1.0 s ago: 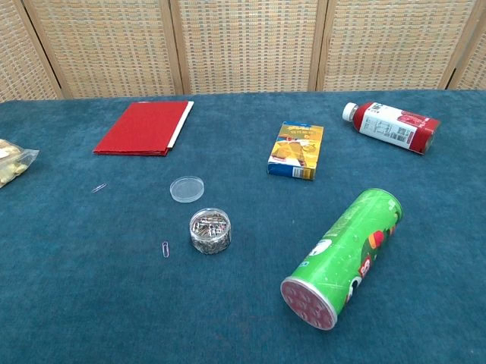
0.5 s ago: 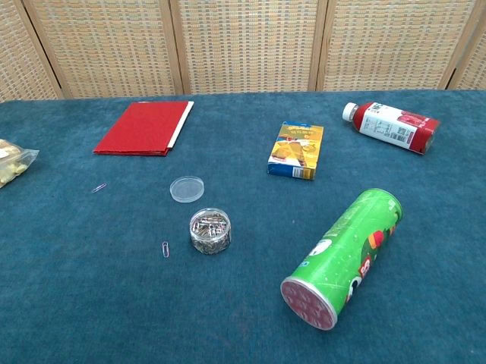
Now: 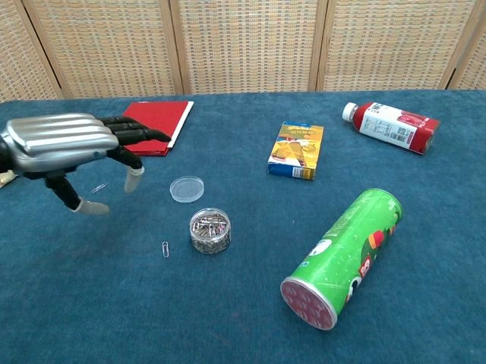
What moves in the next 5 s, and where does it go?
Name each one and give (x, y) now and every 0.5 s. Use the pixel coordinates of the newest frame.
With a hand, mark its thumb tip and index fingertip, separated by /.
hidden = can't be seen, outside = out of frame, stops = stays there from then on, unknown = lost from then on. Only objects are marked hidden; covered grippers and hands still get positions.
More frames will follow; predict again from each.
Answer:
pink paper clip: (166, 249) (166, 249) (166, 249) (166, 249) (162, 251) (153, 247) (152, 227) (182, 195) (205, 212) (210, 222) (213, 226)
silver and black robot hand: (107, 209)/(128, 190) (154, 240)/(172, 228) (158, 253)/(175, 241) (160, 254)/(175, 246) (160, 255)/(168, 249) (155, 250)/(154, 245) (154, 230)/(153, 225) (185, 197)/(183, 193) (204, 213)/(211, 200) (193, 215)/(240, 160) (99, 180)/(142, 96)

